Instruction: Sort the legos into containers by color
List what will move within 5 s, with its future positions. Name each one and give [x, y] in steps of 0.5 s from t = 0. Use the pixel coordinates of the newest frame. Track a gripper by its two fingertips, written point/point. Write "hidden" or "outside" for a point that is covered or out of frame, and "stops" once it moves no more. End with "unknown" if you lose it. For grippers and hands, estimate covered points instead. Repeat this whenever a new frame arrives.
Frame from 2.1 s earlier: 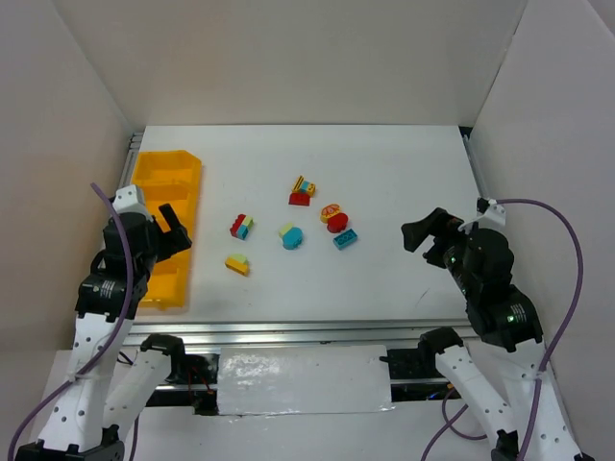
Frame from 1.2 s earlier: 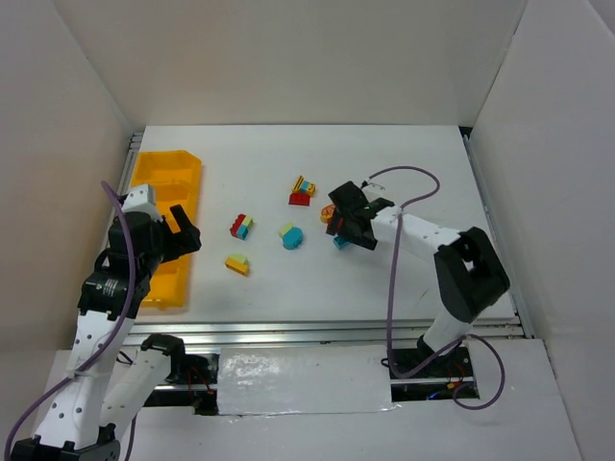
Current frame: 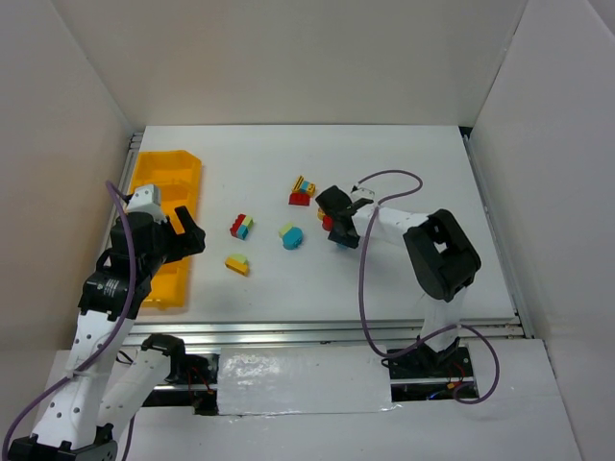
teal rectangular brick: [344, 241] [319, 247] [276, 246] [263, 238] [237, 213] [188, 176] [172, 168] [169, 175] stops
robot's left gripper: [169, 239]/[202, 231] [188, 236]/[219, 230] [237, 227]/[255, 221] [251, 233]/[266, 227] [254, 224]/[260, 222] [163, 169]/[170, 162] [163, 166]/[169, 160] [146, 165]/[168, 145] [173, 186]/[204, 171] [182, 238]/[214, 230] [184, 236]/[216, 229]
robot's right gripper: [340, 240]/[351, 244] [339, 241]/[351, 243] [272, 259]/[281, 250] [260, 250]/[269, 241] [246, 249]/[272, 228] [270, 247]/[297, 231] [266, 256]/[291, 238] [267, 237]/[298, 230] [287, 233]/[317, 238] [282, 232]/[311, 239] [276, 228]/[304, 237]

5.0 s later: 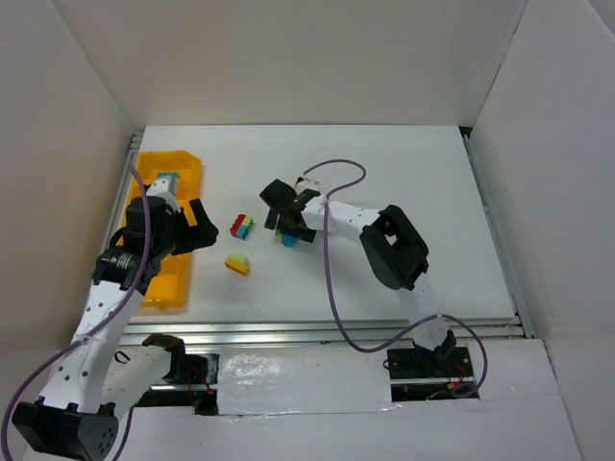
teal rounded brick: [290, 237] [291, 244] [278, 262] hidden hidden hidden hidden [279, 251] [280, 254] [281, 254] [277, 245]
light green brick: [280, 233] [281, 240] [264, 261] [264, 262] [264, 263] [264, 264] hidden hidden hidden [272, 265] [269, 257]
robot's left gripper: [184, 236]/[216, 229] [186, 236]/[217, 229] [226, 246]/[248, 237] [251, 251]/[267, 244] [267, 253]/[275, 251] [265, 255]/[282, 251] [267, 257]/[282, 254] [270, 253]/[277, 252] [277, 252]/[282, 253] [278, 255]/[283, 259] [272, 239]/[276, 242]
robot's right gripper: [276, 228]/[304, 237] [278, 237]/[300, 240] [261, 267]/[279, 251] [255, 264]/[273, 246] [256, 267]/[274, 248] [261, 268]/[278, 249] [265, 261]/[283, 241] [258, 259]/[275, 240] [261, 263]/[279, 238] [289, 262]/[297, 242] [285, 276]/[285, 260]

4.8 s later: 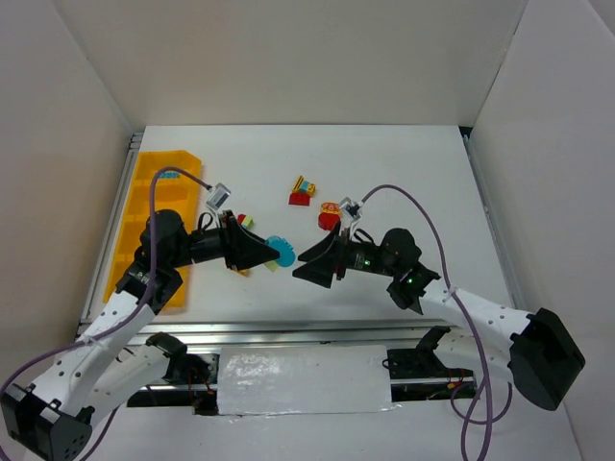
teal rounded brick: [280, 252] [273, 237] [264, 232] [261, 230] [262, 232] [263, 239] [271, 249] [276, 259] [279, 260] [280, 257] [282, 249]
light green brick: [271, 263] [267, 250] [261, 246] [258, 244] [258, 245] [254, 253] [265, 265] [275, 277] [277, 278] [278, 275] [281, 267]
robot's left gripper: [276, 248]/[279, 252] [269, 236]/[272, 238] [259, 229]/[263, 231] [256, 229]/[260, 230] [260, 230]/[263, 231] [253, 228]/[263, 231] [255, 217]/[271, 230] [275, 247]/[282, 262] [276, 253]/[283, 269] [279, 258]/[282, 267] [280, 247]/[283, 254]
robot's right gripper: [292, 271]/[297, 256] [275, 262]/[276, 248] [266, 247]/[270, 238] [261, 246]/[268, 241] [254, 243]/[257, 239] [256, 251]/[259, 246] [271, 257]/[273, 250] [279, 275]/[279, 265] [279, 273]/[279, 264] [280, 276]/[280, 264] [283, 277]/[282, 262]

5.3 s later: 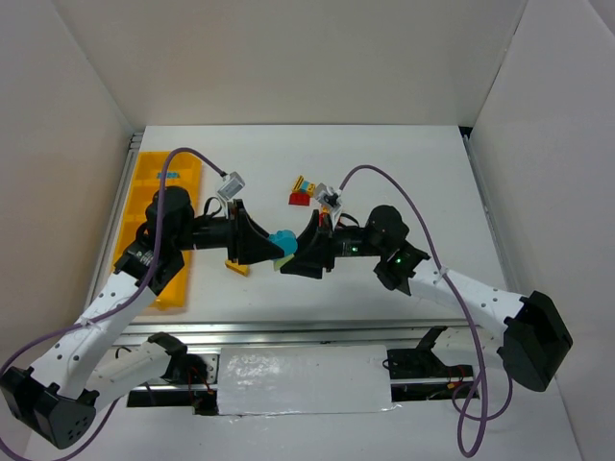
teal rounded brick: [283, 244] [283, 243] [268, 216] [222, 167] [184, 158] hidden [169, 158] [169, 158] [172, 163] [177, 168] hidden
light green brick: [283, 261] [283, 262] [288, 259] [295, 256] [296, 255] [296, 257] [297, 256] [297, 256] [297, 257] [297, 258] [292, 246]
robot's left gripper: [281, 244]/[284, 252] [282, 244]/[284, 251] [266, 218]/[271, 221] [207, 164]/[218, 158] [172, 152]/[181, 144] [158, 157]/[168, 149] [160, 163]/[170, 155] [160, 163]/[170, 156] [158, 165]/[168, 157] [156, 171]/[179, 153] [225, 188]/[249, 182]
robot's right gripper: [280, 267]/[280, 255] [280, 259]/[279, 250] [287, 266]/[288, 258] [291, 252]/[294, 246] [293, 253]/[298, 250] [294, 254]/[300, 251] [295, 253]/[300, 249] [295, 253]/[300, 250] [295, 254]/[300, 251] [294, 255]/[300, 252] [295, 249]/[301, 247]

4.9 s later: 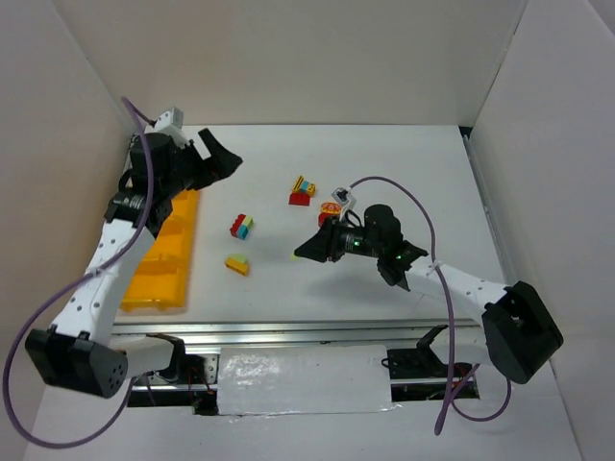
light green brick: [297, 255] [277, 217] [254, 220] [272, 228] [286, 229] [296, 222] [291, 220] [266, 197] [242, 175] [228, 161] hidden
robot's left gripper: [212, 170]/[239, 159] [183, 201]/[215, 195] [231, 220]/[250, 225] [234, 212]/[250, 237] [273, 198]/[282, 234] [286, 206]/[294, 243] [292, 208]/[298, 235] [297, 211]/[300, 224] [288, 195]/[294, 203] [176, 174]/[184, 169] [154, 201]/[162, 193]
robot's right gripper: [295, 251]/[301, 249] [278, 212]/[285, 215] [254, 213]/[256, 214] [273, 221]/[275, 223] [280, 223]/[284, 228] [294, 215]/[297, 220] [291, 214]/[293, 220] [291, 212]/[293, 217] [300, 200]/[306, 216] [323, 201]/[332, 217] [320, 209]/[332, 221]

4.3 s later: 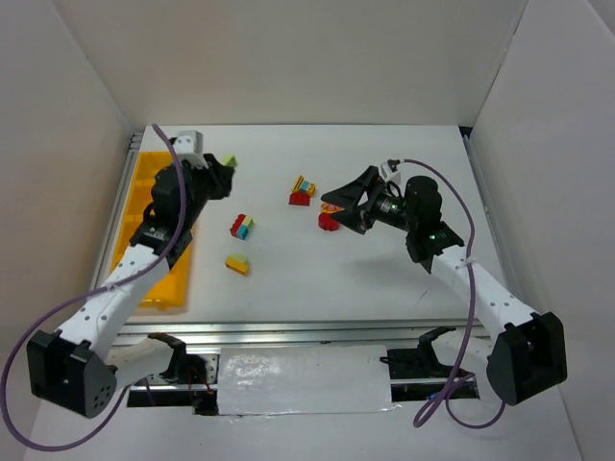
light green brick: [228, 161] hidden hidden hidden hidden hidden hidden [169, 209] stops
red, teal and green brick stack: [241, 227] [241, 227] [241, 227] [241, 227] [241, 227] [242, 227] [248, 230] [305, 240] stops
robot's left gripper: [222, 168]/[232, 168] [158, 203]/[164, 197] [146, 208]/[168, 187] [231, 192]/[260, 190] [229, 218]/[257, 217] [232, 226]/[252, 225] [244, 228]/[258, 227] [300, 234]/[311, 244] [306, 234]/[316, 245] [306, 234]/[315, 246] [298, 226]/[316, 249]
robot's right gripper: [322, 197]/[330, 215] [321, 207]/[332, 220] [318, 212]/[331, 225] [318, 217]/[333, 226] [318, 224]/[334, 231] [318, 227]/[334, 234] [320, 226]/[337, 235] [321, 221]/[337, 233] [306, 231]/[319, 239] [303, 234]/[311, 238] [305, 233]/[311, 232]

